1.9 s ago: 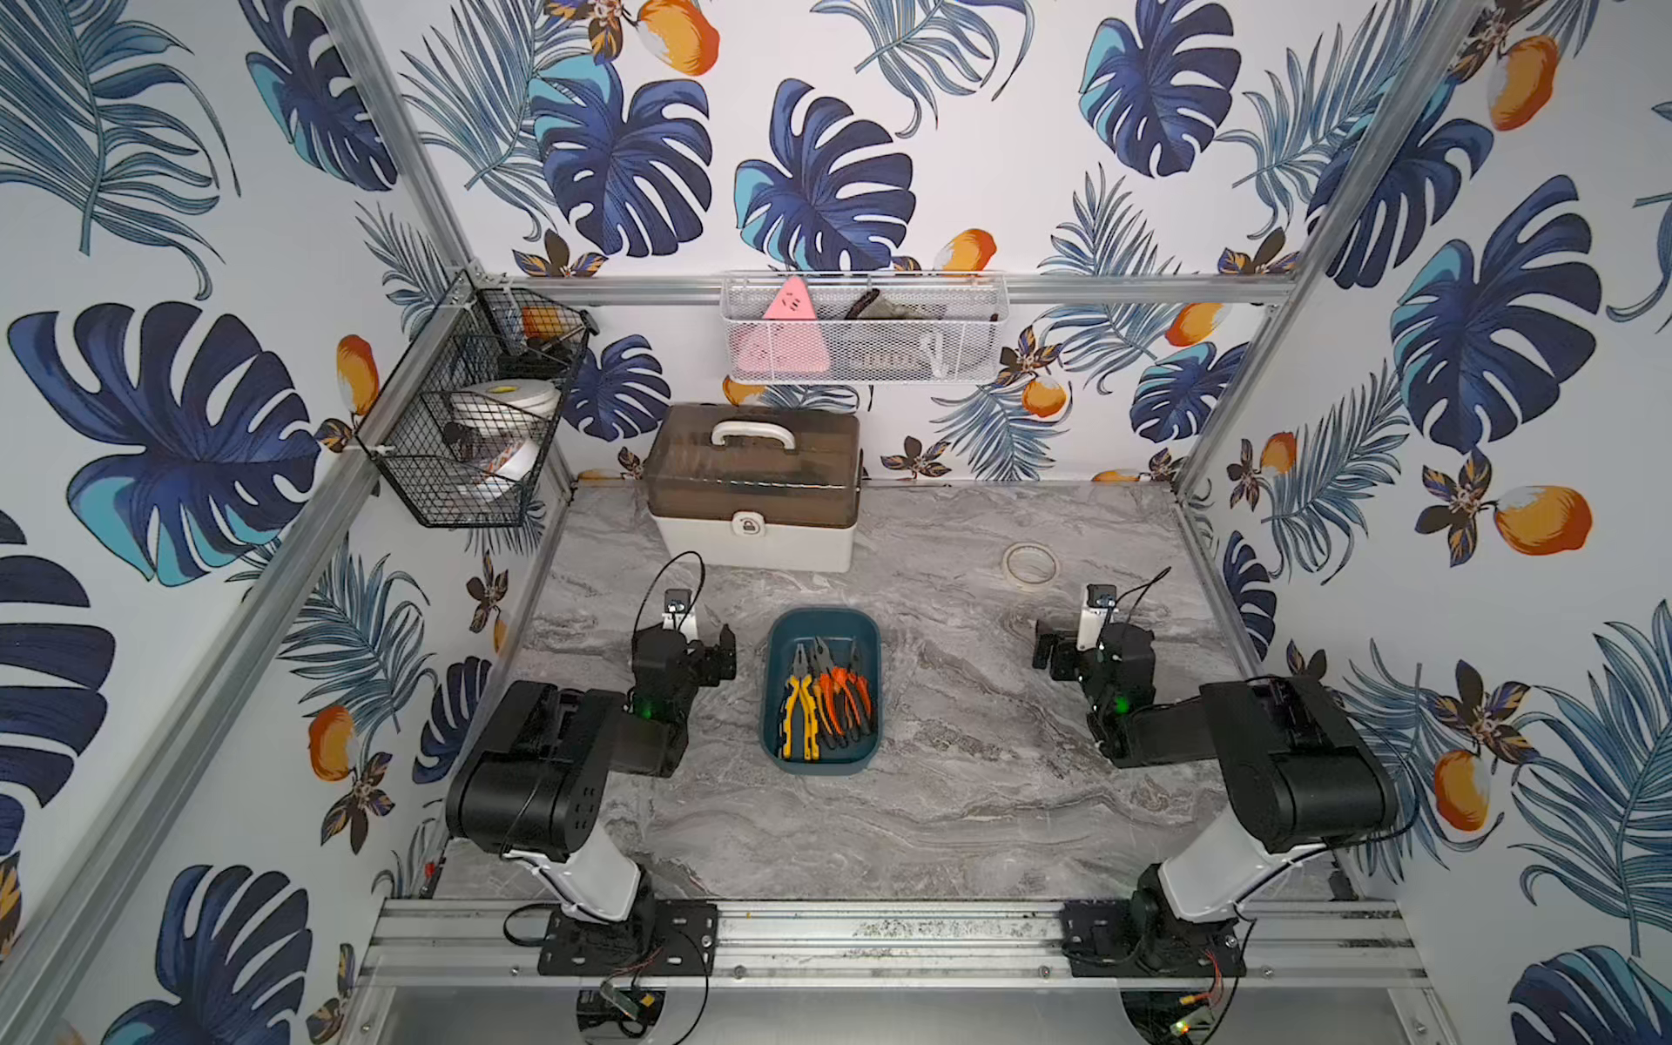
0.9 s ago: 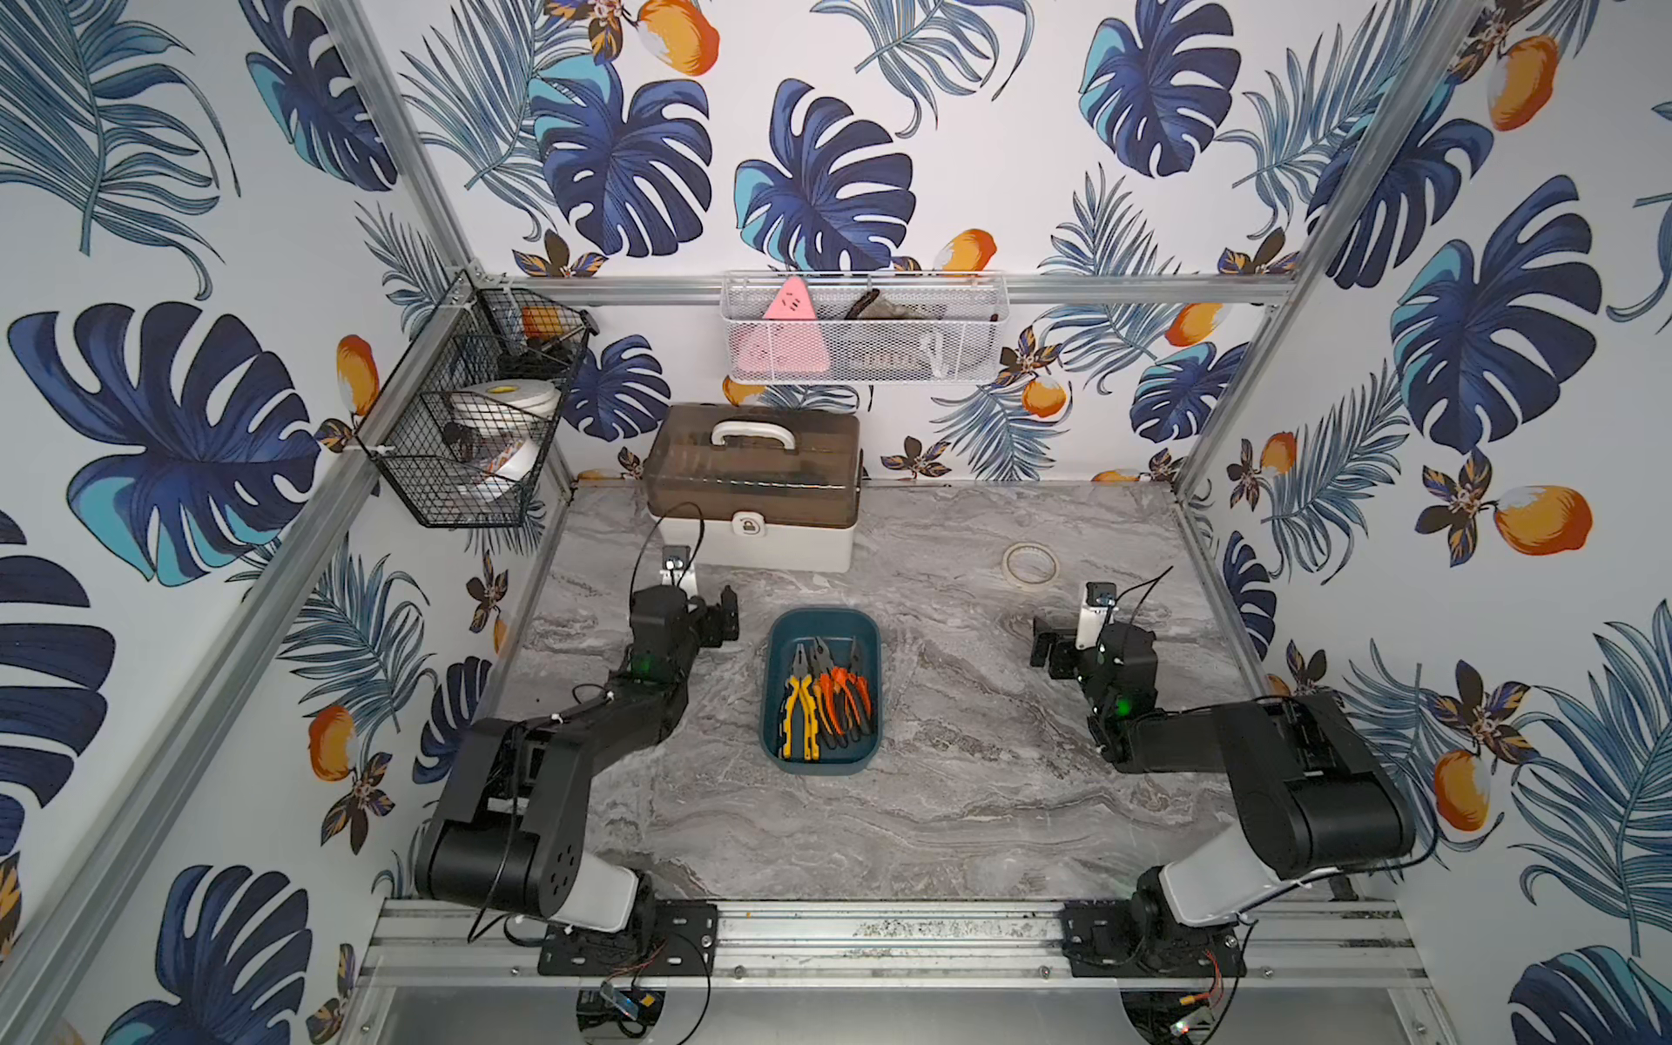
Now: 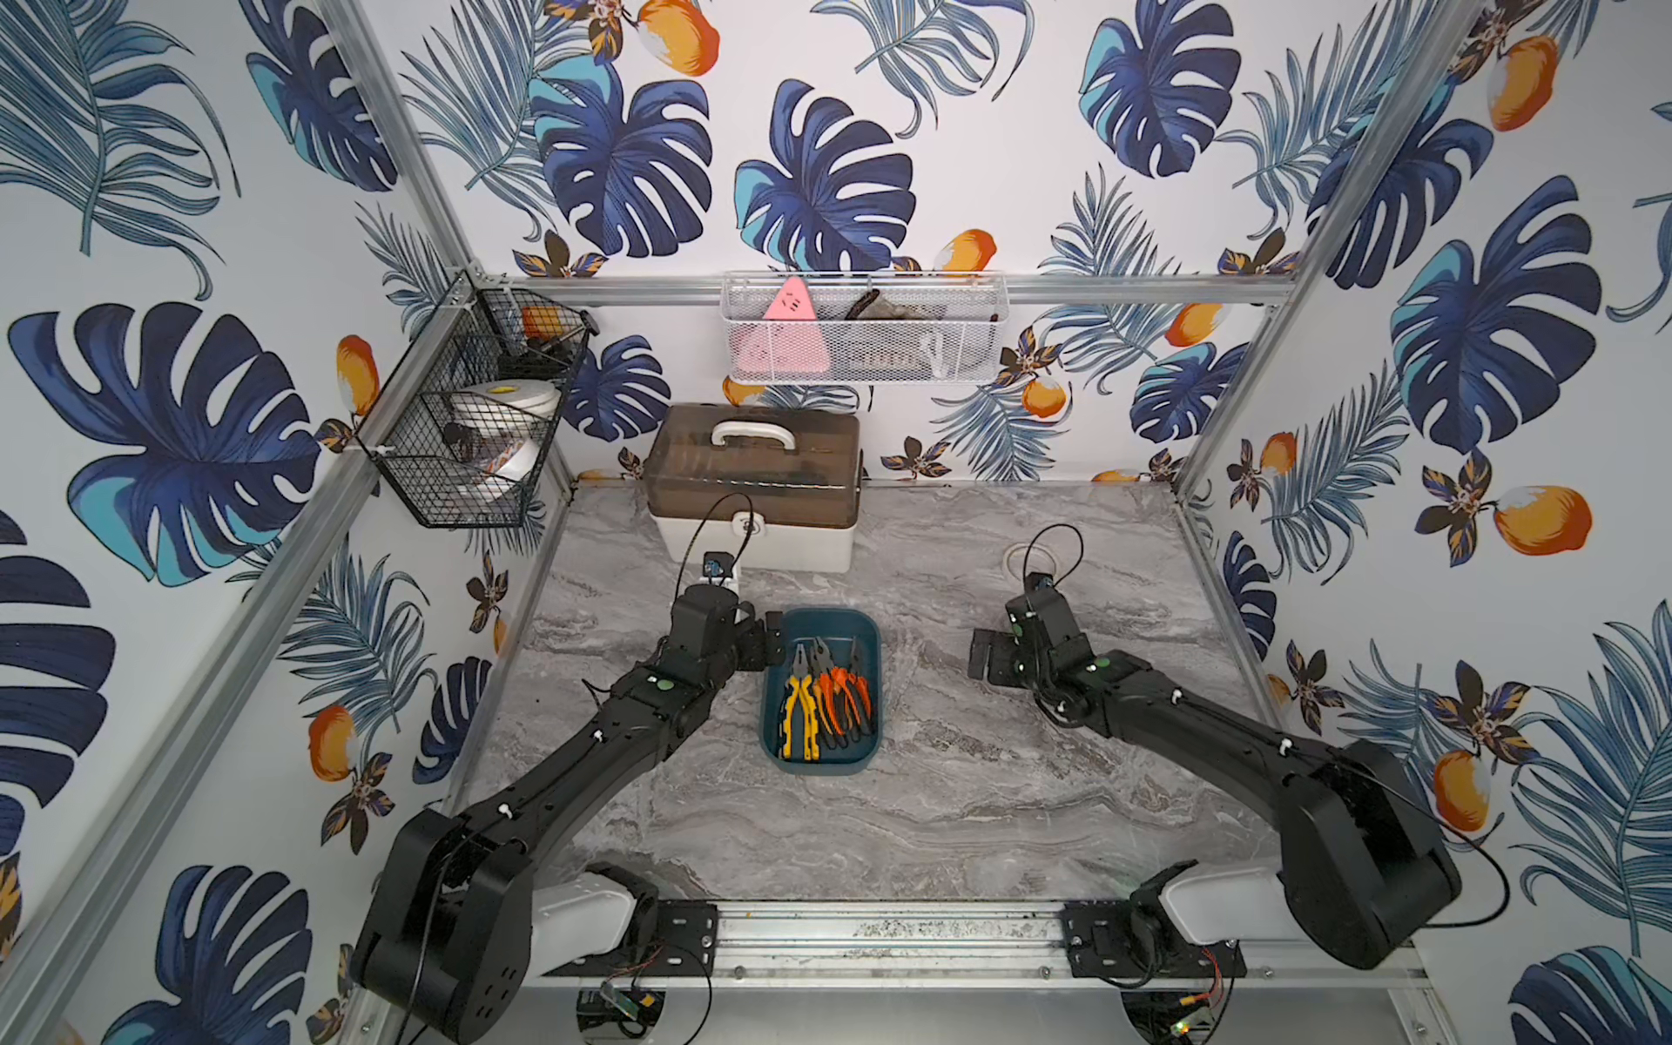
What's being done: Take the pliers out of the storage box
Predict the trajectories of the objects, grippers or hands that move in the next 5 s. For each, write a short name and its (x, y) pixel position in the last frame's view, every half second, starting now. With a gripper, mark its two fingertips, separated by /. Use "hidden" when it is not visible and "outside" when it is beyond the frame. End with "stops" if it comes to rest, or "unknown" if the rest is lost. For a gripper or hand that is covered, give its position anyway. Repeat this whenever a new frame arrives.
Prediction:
robot's left gripper: (716, 615)/(780, 617) (704, 638)/(770, 639) (720, 631)/(782, 616) (690, 655)/(755, 633) (695, 676)/(754, 655) (735, 671)/(780, 660) (784, 660)/(820, 660) (797, 686)/(826, 690) (777, 691)/(803, 694) (778, 706)/(802, 709) (785, 698)/(790, 698)
robot's right gripper: (973, 645)/(1036, 653) (962, 639)/(1025, 646) (916, 648)/(971, 643) (878, 694)/(925, 680) (857, 652)/(909, 644) (826, 680)/(861, 667) (855, 691)/(891, 679) (877, 682)/(912, 673) stops

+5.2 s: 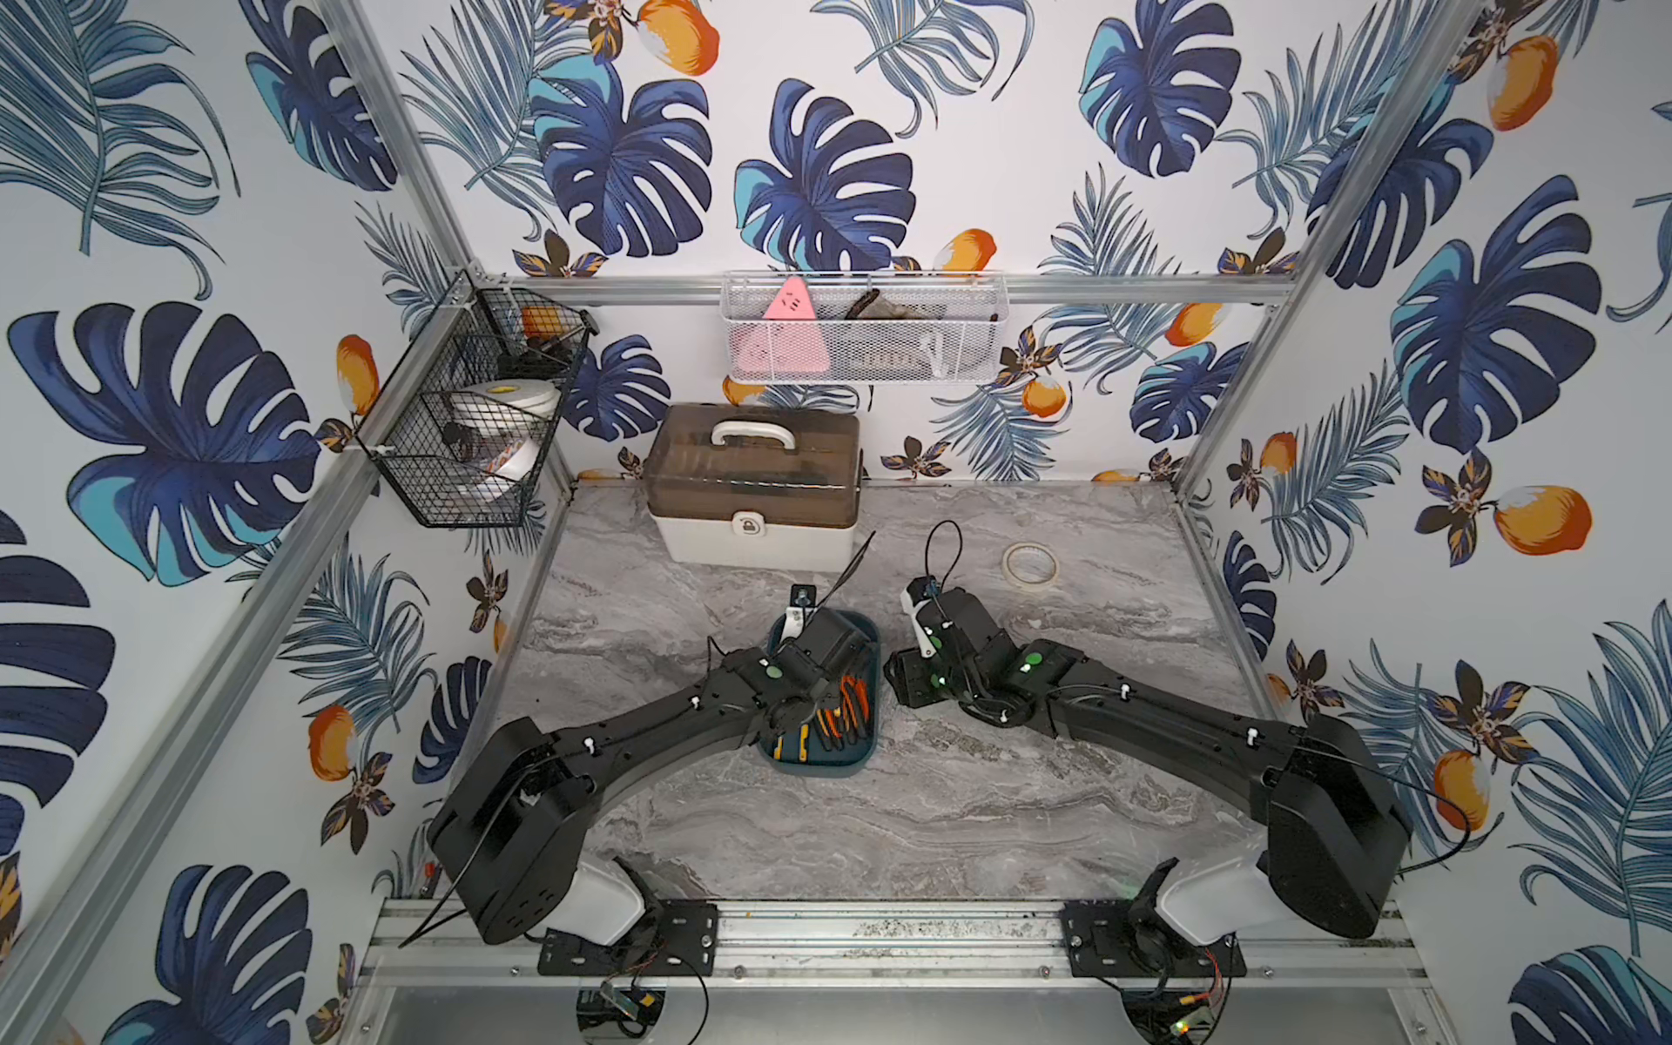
yellow long-nose pliers: (815, 698) (833, 687) (844, 688) (843, 688) (857, 670) (909, 657) (915, 691) stops
robot's left gripper: (799, 666)/(809, 667) (819, 688)/(829, 689) (834, 689)/(844, 691) (832, 691)/(842, 693) (801, 675)/(841, 682) (774, 664)/(828, 665) stops
robot's right gripper: (886, 670)/(919, 662) (872, 661)/(898, 669) (841, 657)/(860, 666) (835, 661)/(847, 667) (832, 649)/(839, 653) (923, 636)/(930, 639) (903, 668)/(910, 671) (903, 676)/(911, 680) (903, 674)/(918, 682) (908, 670)/(925, 678) (922, 682)/(941, 691)

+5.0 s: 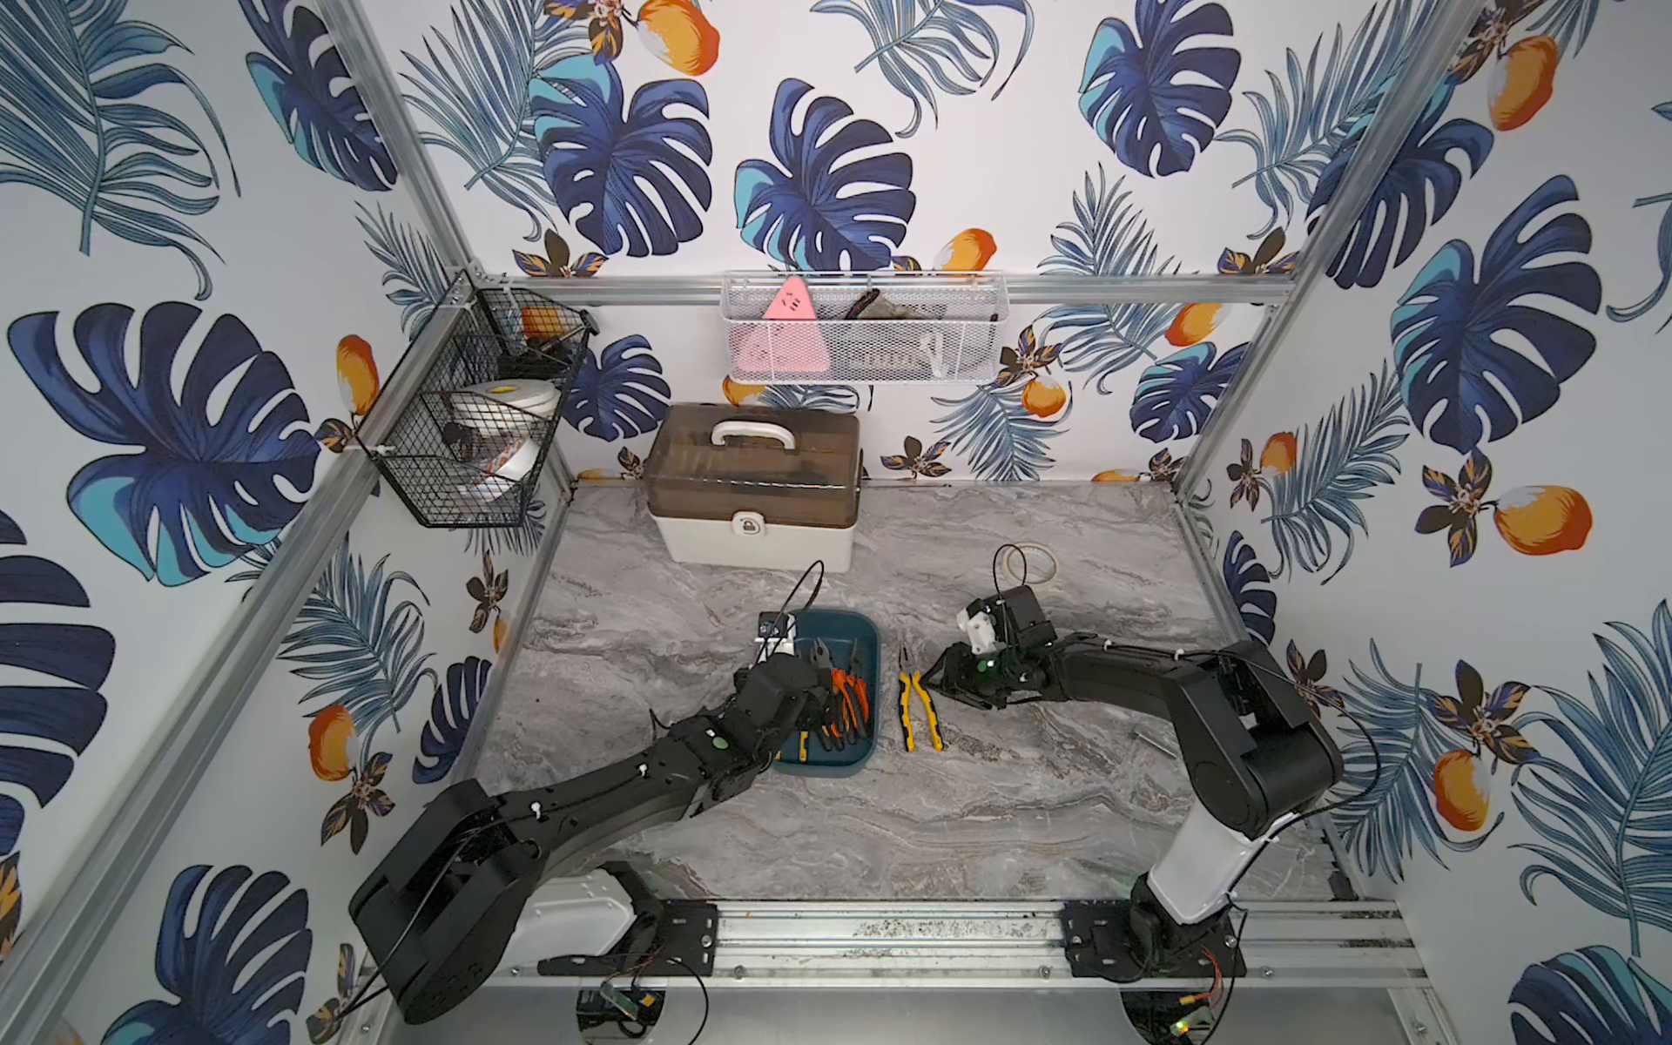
robot's left gripper: (775, 671)/(829, 673) (777, 672)/(830, 674) (783, 678)/(827, 676) (793, 702)/(827, 695) (808, 694)/(832, 689) (815, 695)/(836, 690) (828, 692)/(831, 692) (822, 684)/(835, 681) (829, 665)/(866, 659) (825, 677)/(858, 674) (827, 676)/(835, 675)
robot's right gripper: (922, 682)/(941, 691) (915, 692)/(935, 701) (953, 680)/(977, 684) (952, 675)/(976, 679) (950, 674)/(974, 678) stops

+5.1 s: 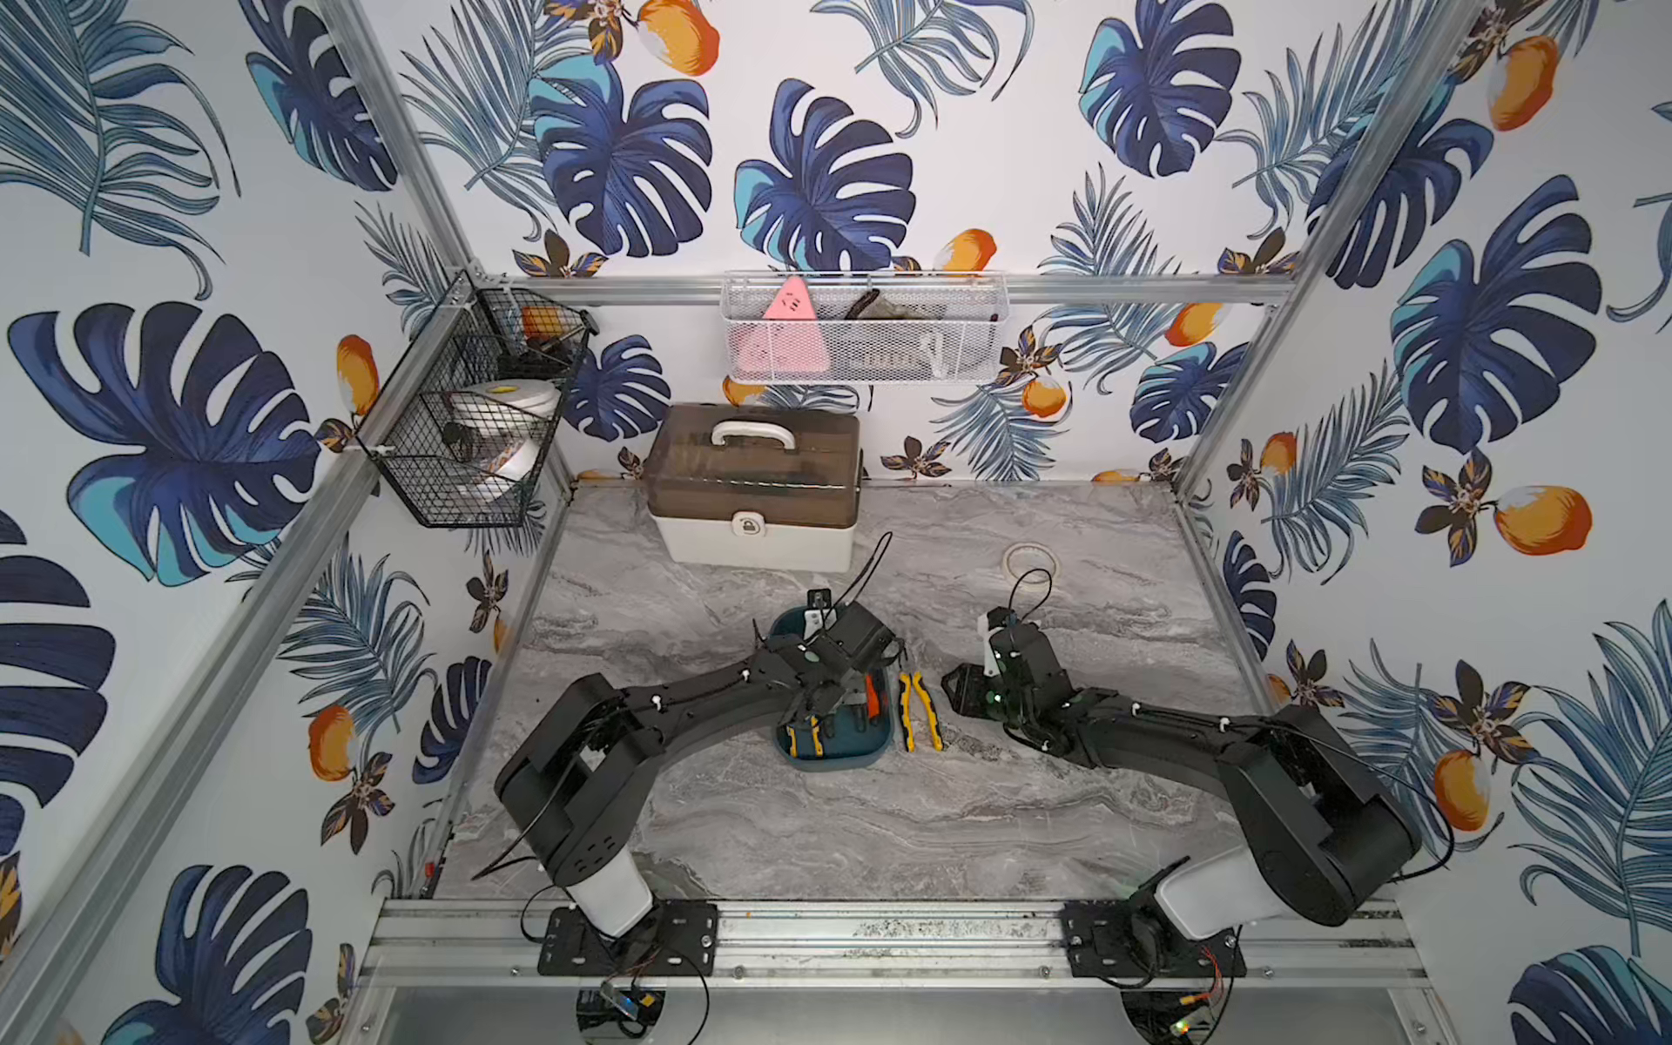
red-orange pliers: hidden hidden (850, 624) (880, 620) (894, 623) (910, 634) (916, 645) (895, 638) (888, 629) (886, 624) (933, 633)
robot's left gripper: (824, 675)/(835, 674) (826, 652)/(839, 651) (844, 629)/(853, 627) (863, 628)/(869, 626) (870, 629)/(877, 627) (887, 644)/(894, 643) (905, 656)/(913, 656) (880, 647)/(887, 647) (880, 641)/(887, 640) (847, 627)/(891, 624) (768, 663)/(822, 646)
robot's right gripper: (942, 682)/(963, 685) (939, 667)/(958, 670) (901, 635)/(916, 645) (890, 614)/(901, 627) (904, 607)/(920, 620) (897, 604)/(901, 624) (887, 603)/(884, 618) (891, 608)/(888, 623) (884, 606)/(884, 610) (883, 599)/(884, 604) (951, 634)/(960, 638)

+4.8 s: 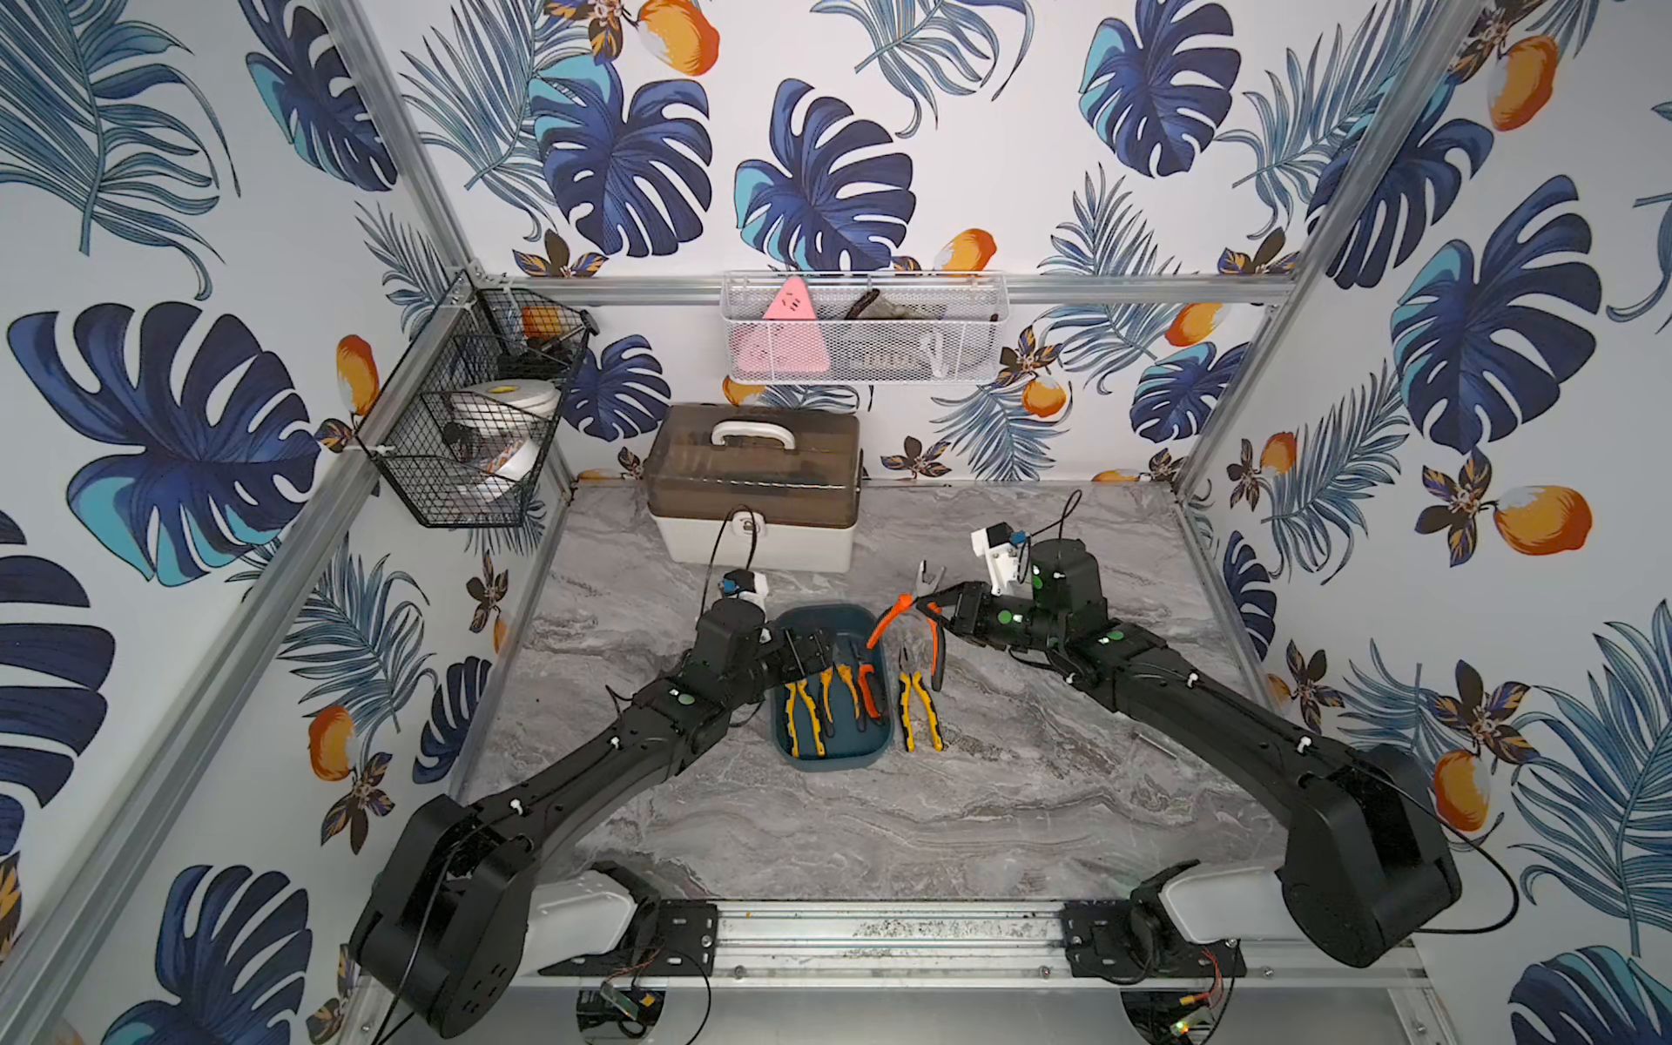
red-orange pliers: (914, 622) (969, 655) (987, 691) (971, 709) (958, 705) stops
robot's left gripper: (782, 644)/(835, 629) (777, 663)/(833, 654) stops
robot's right gripper: (919, 603)/(926, 607) (974, 641)/(985, 645) (980, 673)/(992, 676) (958, 686)/(969, 692) (953, 682)/(961, 689) (956, 684)/(964, 692) (947, 685)/(954, 693) (944, 681)/(951, 689) (947, 680)/(960, 691) (947, 668)/(969, 687) (976, 639)/(1009, 653)

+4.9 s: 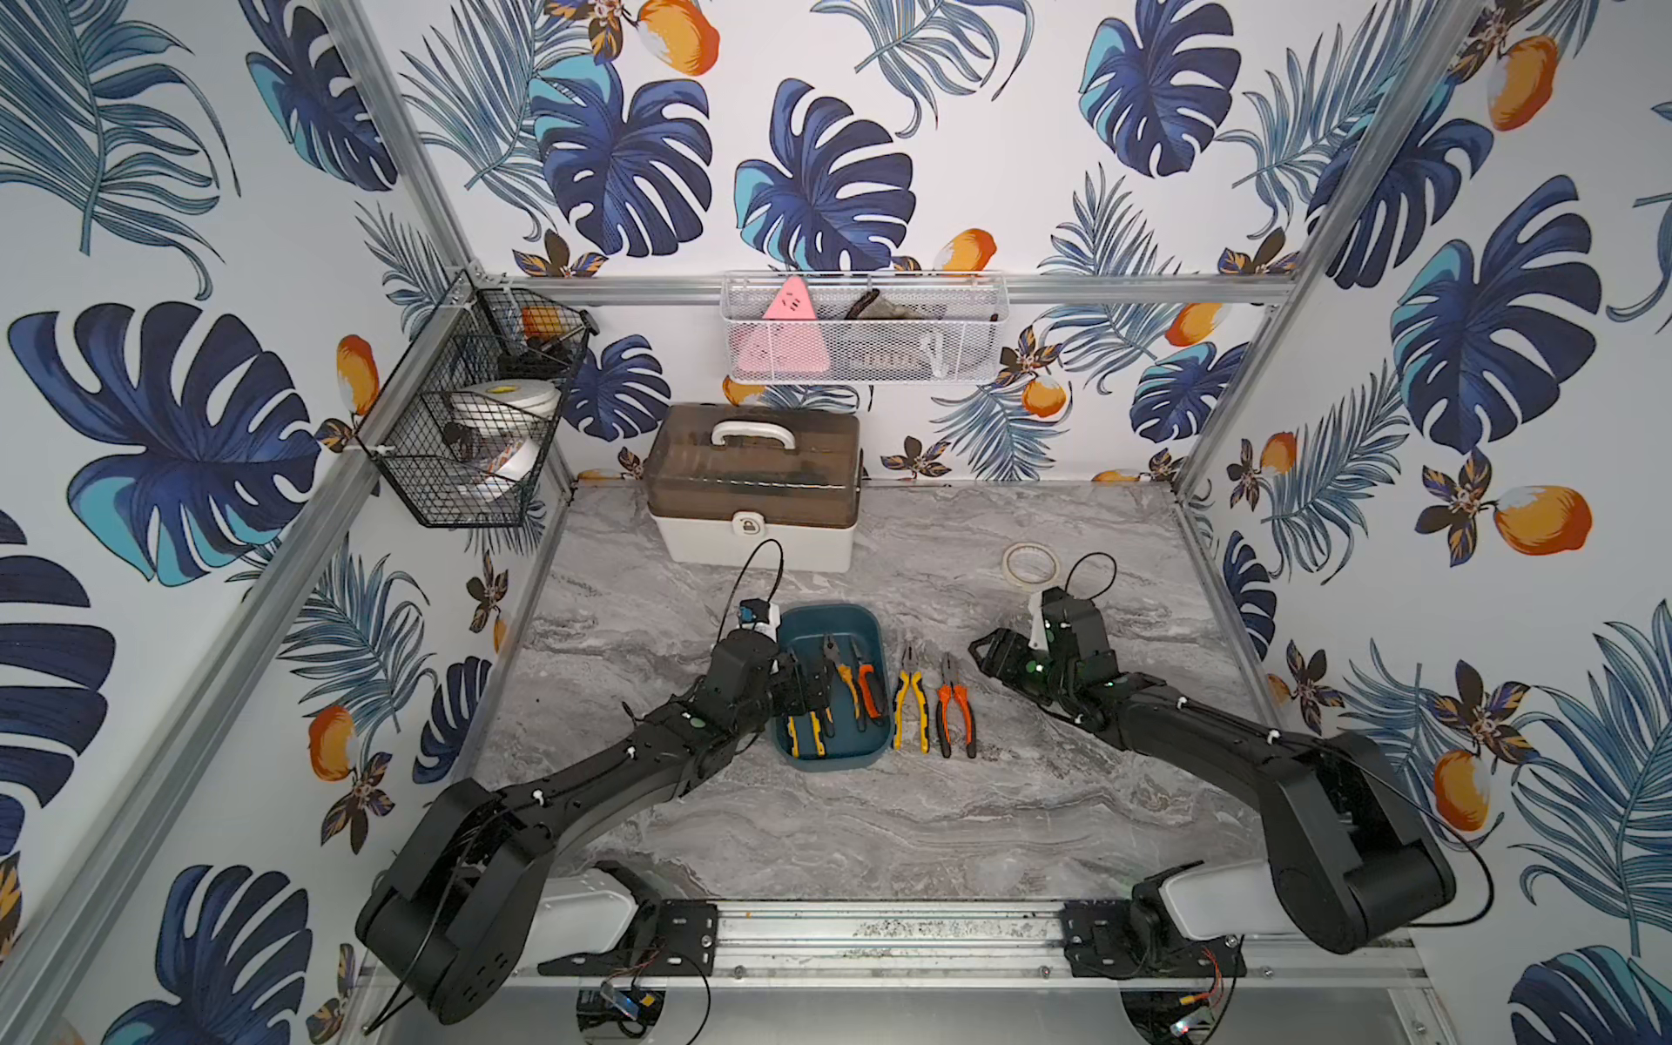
orange and black combination pliers: (849, 682) (849, 682) (849, 682) (849, 682) (837, 682) (840, 670) (878, 655) (894, 668) (908, 685) (920, 692) (920, 694)
robot's left gripper: (774, 669)/(832, 666) (798, 689)/(844, 676) (818, 692)/(844, 689) (821, 696)/(841, 696) (808, 686)/(813, 686) (818, 675)/(827, 675) (865, 664)/(873, 664) (873, 682)/(881, 683) (893, 701)/(901, 704) stops
robot's right gripper: (970, 648)/(1000, 665) (995, 664)/(1030, 679) (993, 663)/(1026, 678) (989, 661)/(1020, 676) (986, 657)/(1017, 671) (996, 648)/(1028, 661) (1003, 646)/(1038, 659) (1013, 638)/(1047, 650) (957, 648)/(979, 658) (903, 682)/(926, 692) (902, 683)/(918, 690)

